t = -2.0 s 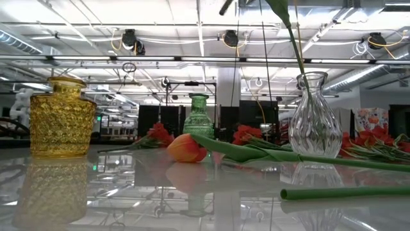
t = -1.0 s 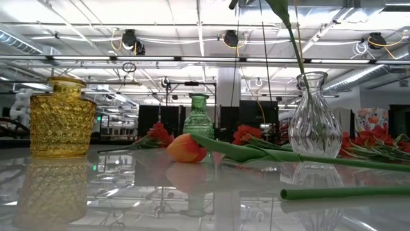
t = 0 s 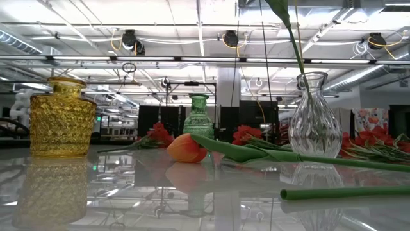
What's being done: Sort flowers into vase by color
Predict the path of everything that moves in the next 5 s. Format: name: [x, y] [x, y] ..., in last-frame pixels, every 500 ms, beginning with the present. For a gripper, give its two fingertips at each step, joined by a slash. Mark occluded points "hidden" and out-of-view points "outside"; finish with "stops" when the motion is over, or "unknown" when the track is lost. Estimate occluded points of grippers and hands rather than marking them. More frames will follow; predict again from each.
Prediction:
flower with curved green stem: hidden hidden [363, 21] [325, 34] [316, 45] [312, 58] [309, 64] stops

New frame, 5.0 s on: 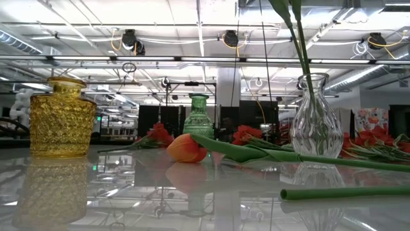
tulip with leafy green stem: hidden hidden hidden hidden hidden hidden hidden hidden [265, 78] [284, 30] [317, 23]
red flower sprig: [256, 138] [256, 138] [256, 138] [256, 138] [256, 138] [256, 138] [252, 137] [246, 137] stops
robot's left gripper: outside [179, 36]/[185, 41] [190, 56]/[195, 57] [188, 56]/[193, 56] [189, 57]/[194, 56] [188, 64]/[194, 64] stops
robot's right gripper: outside [312, 33]/[315, 32] [289, 59]/[293, 58] [281, 110]/[284, 112] [284, 135]/[288, 137] [280, 145]/[284, 146] [281, 152]/[283, 153] [281, 141]/[281, 141] [271, 88]/[271, 88] [288, 17]/[288, 17] outside

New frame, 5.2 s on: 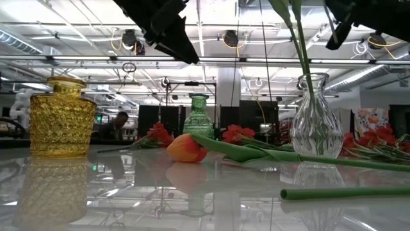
tulip with leafy green stem: [330, 21] [333, 14] [318, 18] [320, 15] hidden hidden hidden hidden hidden hidden hidden
robot's left gripper: [191, 61]/[197, 60] [193, 59]/[199, 58] [193, 59]/[199, 58] [201, 40]/[208, 35] outside outside outside outside outside outside outside

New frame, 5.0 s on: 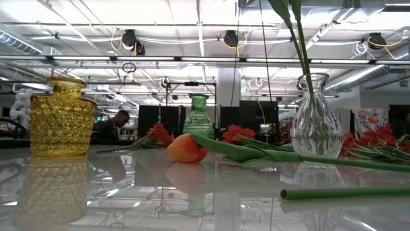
tulip with leafy green stem: hidden hidden hidden hidden [318, 21] [321, 36] [317, 47] [317, 53] [319, 58] stops
robot's left gripper: outside outside outside outside outside outside outside outside [211, 0]/outside [195, 22]/[198, 18] [184, 45]/[187, 44]
robot's right gripper: outside outside outside outside outside outside outside outside/[313, 3] outside/[320, 1] outside/[336, 9] [333, 21]/[336, 32]

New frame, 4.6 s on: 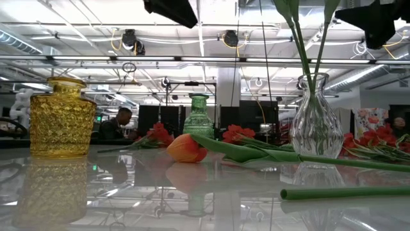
robot's left gripper: [192, 26]/[195, 23] [180, 52]/[183, 52] [188, 51]/[192, 50] [190, 53]/[193, 51] [190, 53]/[193, 52] [190, 49]/[193, 48] [190, 46]/[193, 44] stops
robot's right gripper: outside/[335, 14] [332, 27]/[336, 36] [321, 42]/[331, 45] [309, 63]/[319, 69] [287, 66]/[296, 73] [282, 107]/[292, 109] [275, 118]/[287, 122] [274, 126]/[288, 130] [273, 138]/[288, 143] [275, 147]/[289, 152] [283, 149]/[284, 149]

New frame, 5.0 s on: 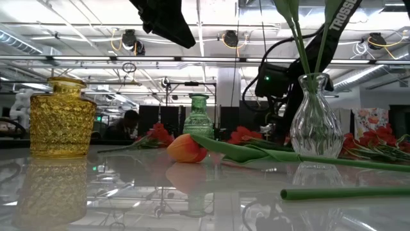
flower with thin green stem: hidden hidden [291, 90] [301, 49] [308, 18] hidden hidden hidden hidden hidden hidden
robot's left gripper: [190, 46]/[193, 44] [190, 46]/[193, 43] [190, 46]/[193, 43] [190, 45]/[193, 43] outside outside outside outside outside outside outside
robot's right gripper: [283, 149]/[284, 149] [283, 127]/[284, 127] [283, 88]/[284, 88] [289, 38]/[289, 38] outside outside outside outside outside outside outside

